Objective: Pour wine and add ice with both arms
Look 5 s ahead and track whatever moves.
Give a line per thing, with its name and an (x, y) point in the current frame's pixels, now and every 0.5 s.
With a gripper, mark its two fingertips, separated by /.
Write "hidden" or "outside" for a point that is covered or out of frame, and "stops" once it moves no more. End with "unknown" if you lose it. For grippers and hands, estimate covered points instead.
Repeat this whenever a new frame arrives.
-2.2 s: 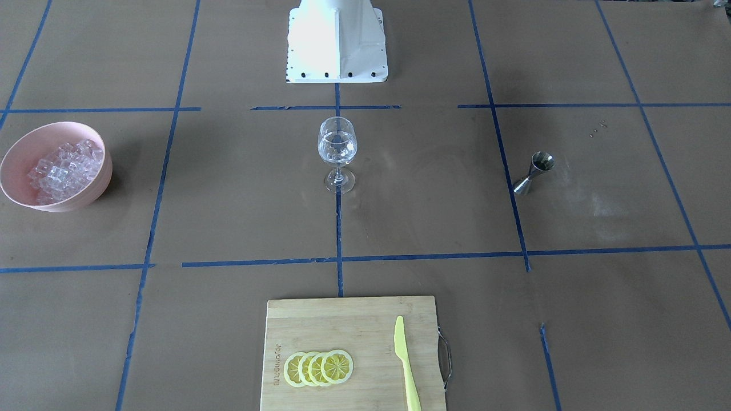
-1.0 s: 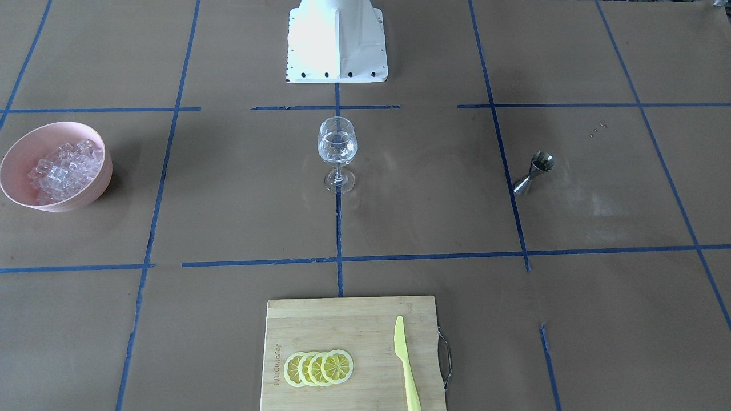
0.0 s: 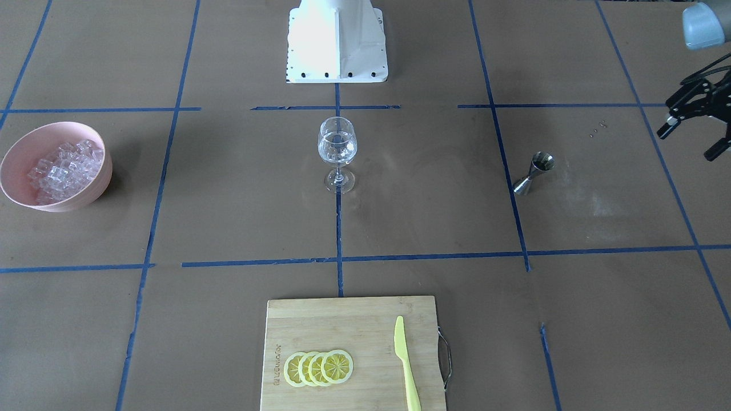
robot's left gripper: (705, 157)/(661, 137) (609, 155)/(574, 137) (586, 144)/(552, 128) (575, 137)/(540, 123) (567, 132)/(531, 120) (550, 148)/(515, 140) (554, 159)/(519, 154) (568, 172)/(531, 169) (564, 176)/(526, 174) (560, 179)/(525, 177) (551, 182)/(524, 181)

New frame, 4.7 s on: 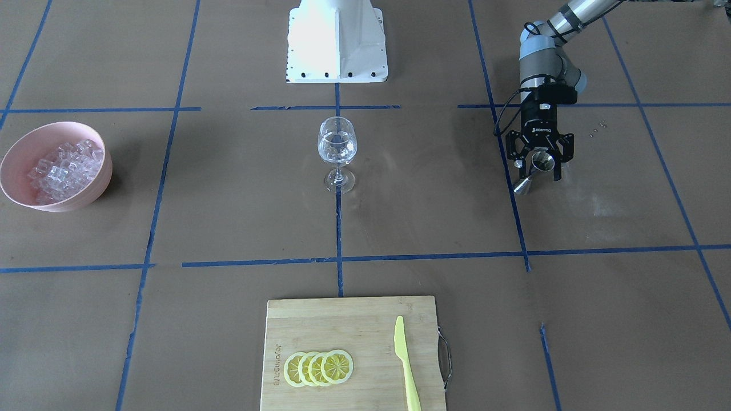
steel jigger: (535, 171) (535, 171) (534, 171) (528, 170) (519, 169) (492, 167) (464, 162) (435, 152) (407, 143) (390, 137) (377, 132)
robot's left gripper: (557, 180)/(524, 178) (549, 182)/(523, 181) (545, 184)/(524, 183) (538, 185)/(524, 184) (523, 182)/(514, 181) (501, 184)/(491, 181) (459, 179)/(449, 176) (423, 170)/(412, 167) (409, 164)/(399, 162) (398, 153)/(390, 152) (383, 144)/(376, 144)

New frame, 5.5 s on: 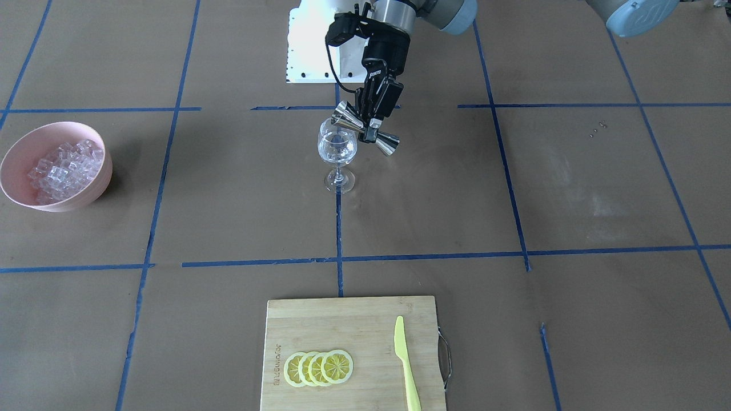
steel jigger: (364, 128) (366, 129) (368, 130) (370, 131) (369, 130) (373, 126) (404, 126) (459, 131) (513, 137) (543, 143) (566, 149)
robot's left gripper: (370, 143)/(365, 143) (374, 146)/(371, 147) (374, 146)/(373, 147) (375, 145)/(375, 146) (374, 144)/(376, 146) (373, 137)/(373, 139) (395, 138)/(390, 139) (457, 146)/(448, 146) (518, 154)/(508, 153) (564, 159)/(553, 159) (574, 163)/(564, 163)

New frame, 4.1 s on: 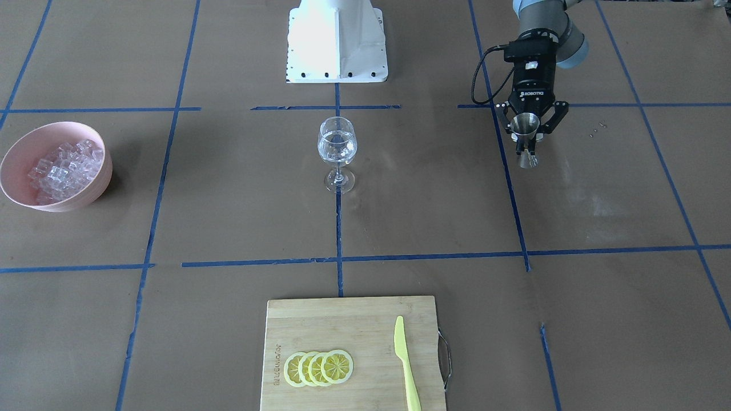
steel jigger: (525, 138) (548, 144) (571, 151) (576, 156) (576, 160) (577, 163) (580, 164) (583, 164) (583, 165) (579, 165) (575, 166)
robot's left gripper: (530, 154)/(519, 154) (569, 160)/(558, 160) (576, 165)/(566, 165) (580, 172)/(571, 171) (577, 176)/(568, 175) (575, 178)/(566, 177) (581, 178)/(573, 178) (584, 179)/(575, 179) (582, 179)/(574, 178) (576, 178)/(568, 178) (574, 178)/(565, 178)

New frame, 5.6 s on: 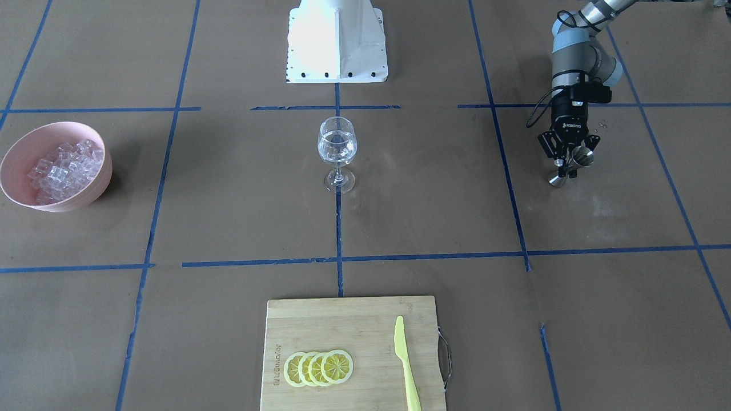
robot's left gripper: (572, 178)/(563, 177) (574, 178)/(560, 177) (581, 175)/(551, 173) (585, 164)/(548, 158) (598, 147)/(561, 137) (621, 135)/(586, 123) (654, 133)/(619, 120) (684, 155)/(649, 146) (695, 160)/(659, 152) stops
robot's right gripper: outside outside outside outside (16, 193)/outside (49, 168)/(3, 177) (74, 161)/(30, 164) (69, 164)/(25, 162) (78, 169)/(37, 166) (75, 172)/(47, 170) (64, 174)/(54, 173)

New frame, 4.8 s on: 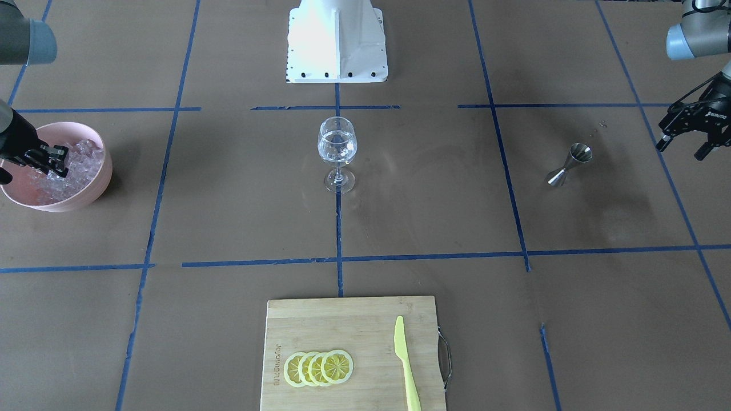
clear ice cube: (57, 175) (67, 167) (117, 157) (225, 135) (286, 117) (329, 109) (337, 119) (337, 132) (337, 144) stops
robot's left gripper: (696, 158)/(660, 150) (693, 157)/(658, 147) (688, 158)/(654, 149) (709, 180)/(670, 172) outside/(727, 190) outside outside outside outside outside outside/(730, 159)
robot's right gripper: (66, 174)/(55, 173) (68, 166)/(58, 166) (127, 157)/(118, 157) (237, 135)/(228, 135) (314, 106)/(304, 106) (344, 112)/(334, 111) (348, 120)/(337, 119) (356, 122)/(321, 118) (293, 134)/(250, 129) (166, 163)/(116, 160) (60, 197)/(2, 198)

